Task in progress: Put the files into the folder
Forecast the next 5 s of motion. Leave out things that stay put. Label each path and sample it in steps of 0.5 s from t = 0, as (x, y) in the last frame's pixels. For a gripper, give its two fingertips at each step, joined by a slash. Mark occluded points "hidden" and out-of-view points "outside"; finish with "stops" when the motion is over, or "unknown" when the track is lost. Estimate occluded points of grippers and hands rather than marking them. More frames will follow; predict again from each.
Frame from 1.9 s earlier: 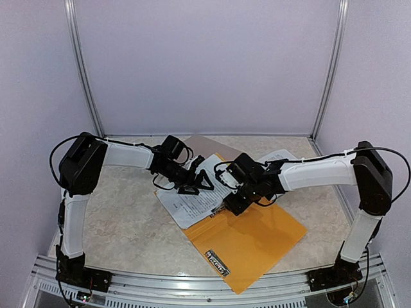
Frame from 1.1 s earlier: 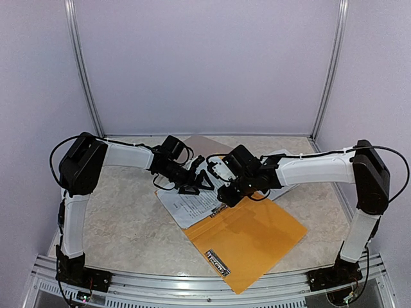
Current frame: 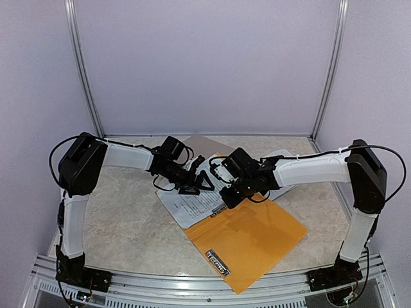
robot's left gripper: (200, 194)/(214, 190) (198, 199)/(212, 196) (202, 199)/(218, 205) (207, 207)/(218, 217) (211, 209)/(216, 215) stops

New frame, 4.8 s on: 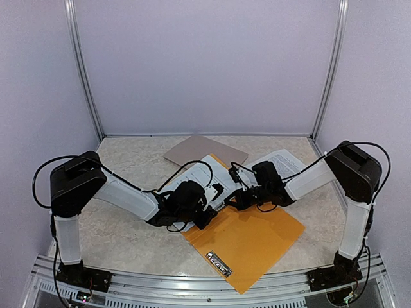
orange folder with metal clips: (229, 219) (230, 219) (232, 220) (229, 220) (225, 221) (213, 219) (209, 218) (209, 218) (207, 219) (203, 218) (210, 207)
clipped white printed sheets: (196, 193) (197, 193) (199, 194) (196, 195) (191, 198) (185, 192) (185, 190) (185, 190) (183, 190) (182, 188) (194, 171)
robot's left gripper: (212, 210)/(216, 214) (212, 210)/(216, 214) (214, 212)/(218, 217) (212, 211)/(216, 215) (202, 214)/(207, 218) (196, 207)/(200, 212) (194, 205)/(196, 212) (196, 193)/(200, 212) (172, 180)/(188, 197) (155, 191)/(177, 198) (154, 185)/(177, 188)
robot's right gripper: (228, 204)/(228, 204) (228, 205)/(228, 205) (231, 206)/(231, 206) (234, 193)/(244, 189) (240, 198)/(252, 194) (242, 194)/(254, 190) (240, 191)/(252, 187) (228, 189)/(240, 185) (222, 188)/(228, 187) (224, 187)/(224, 187) (235, 175)/(235, 175)

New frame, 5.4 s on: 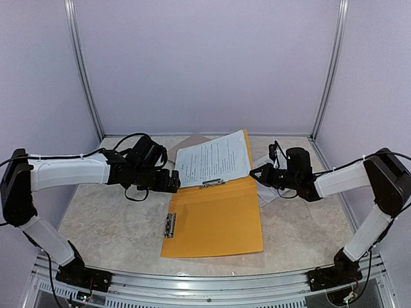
orange folder with metal clips: (215, 198) (213, 200) (208, 204) (201, 206) (195, 207) (189, 208) (191, 208) (199, 207) (207, 200) (205, 199) (200, 200)
clipped white printed sheets: (213, 160) (222, 165) (224, 172) (217, 174) (211, 175) (206, 176) (206, 176) (218, 176) (230, 173) (230, 173) (225, 173)
robot's left gripper: (155, 183)/(179, 184) (155, 190)/(179, 187) (154, 199)/(177, 193) (144, 199)/(167, 192) (134, 207)/(158, 199) (124, 225)/(147, 214) (121, 233)/(143, 221) (122, 230)/(145, 220) (132, 220)/(156, 211) (134, 221)/(157, 210) (144, 222)/(166, 210)
robot's right gripper: (251, 172)/(251, 172) (265, 183)/(265, 183) (250, 196)/(250, 196) (227, 196)/(237, 202) (242, 181)/(256, 188) (243, 176)/(254, 183) (236, 176)/(242, 181) (250, 180)/(250, 180) (263, 179)/(263, 179) (257, 183)/(257, 183) (250, 184)/(250, 184)

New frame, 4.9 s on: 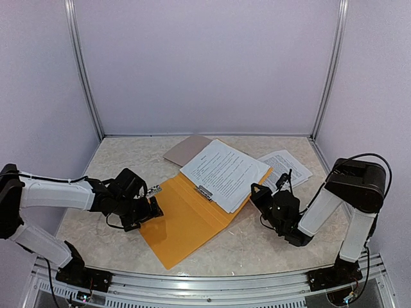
orange folder with metal clips: (201, 200) (199, 199) (194, 207) (193, 211) (193, 213) (192, 214) (194, 215) (197, 216) (205, 222) (216, 232) (219, 239)
clipped white printed sheets: (225, 175) (223, 171) (225, 183) (226, 188) (227, 191) (227, 195) (229, 196) (232, 197) (243, 207) (257, 228) (262, 239)
robot's left gripper: (140, 224)/(162, 213) (146, 218)/(167, 206) (133, 218)/(155, 207) (129, 204)/(150, 193) (139, 200)/(148, 195) (140, 197)/(144, 195) (140, 194)/(141, 194) (145, 194)/(145, 194) (154, 190)/(154, 190) (172, 190)/(172, 190) (178, 195)/(178, 195)
robot's right gripper: (252, 185)/(252, 185) (249, 181)/(249, 182) (247, 201)/(248, 201) (268, 209)/(270, 210) (247, 189)/(253, 190) (239, 198)/(245, 197) (236, 200)/(242, 200) (235, 200)/(241, 200) (223, 188)/(230, 186) (206, 181)/(219, 172) (195, 198)/(203, 186)

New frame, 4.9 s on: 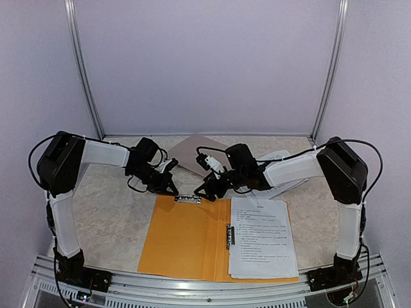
robot's left gripper: (177, 194)/(177, 194) (179, 196)/(179, 196) (180, 196)/(180, 196) (180, 196)/(180, 196) (180, 198)/(180, 198) (179, 198)/(179, 198) (180, 194)/(180, 194) (181, 191)/(181, 191) (189, 184)/(189, 184) (198, 181)/(204, 180) (186, 181)/(200, 179)
robot's right gripper: (196, 193)/(205, 181) (196, 204)/(201, 194) (196, 204)/(199, 198) (197, 204)/(199, 198) (197, 203)/(199, 199) (198, 203)/(200, 199) (197, 201)/(199, 198) (199, 204)/(203, 196) (206, 201)/(211, 194) (216, 194)/(222, 189) (216, 194)/(222, 189)

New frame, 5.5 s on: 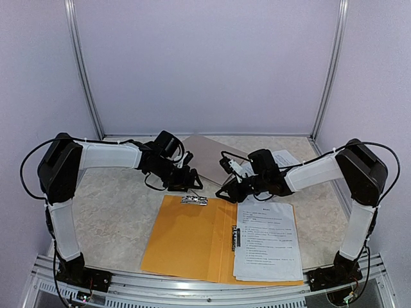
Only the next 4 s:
robot's left gripper: (188, 190)/(202, 188) (202, 189)/(215, 187) (209, 194)/(222, 193) (202, 190)/(219, 190) (177, 181)/(197, 180) (171, 179)/(190, 176) (171, 179)/(190, 175) (164, 177)/(184, 173) (152, 171)/(175, 168)
robot's right gripper: (217, 194)/(223, 189) (225, 194)/(231, 189) (230, 193)/(237, 188) (230, 192)/(236, 188) (209, 184)/(215, 180) (205, 194)/(210, 191) (211, 201)/(216, 198) (213, 198)/(222, 192) (238, 172)/(254, 167)

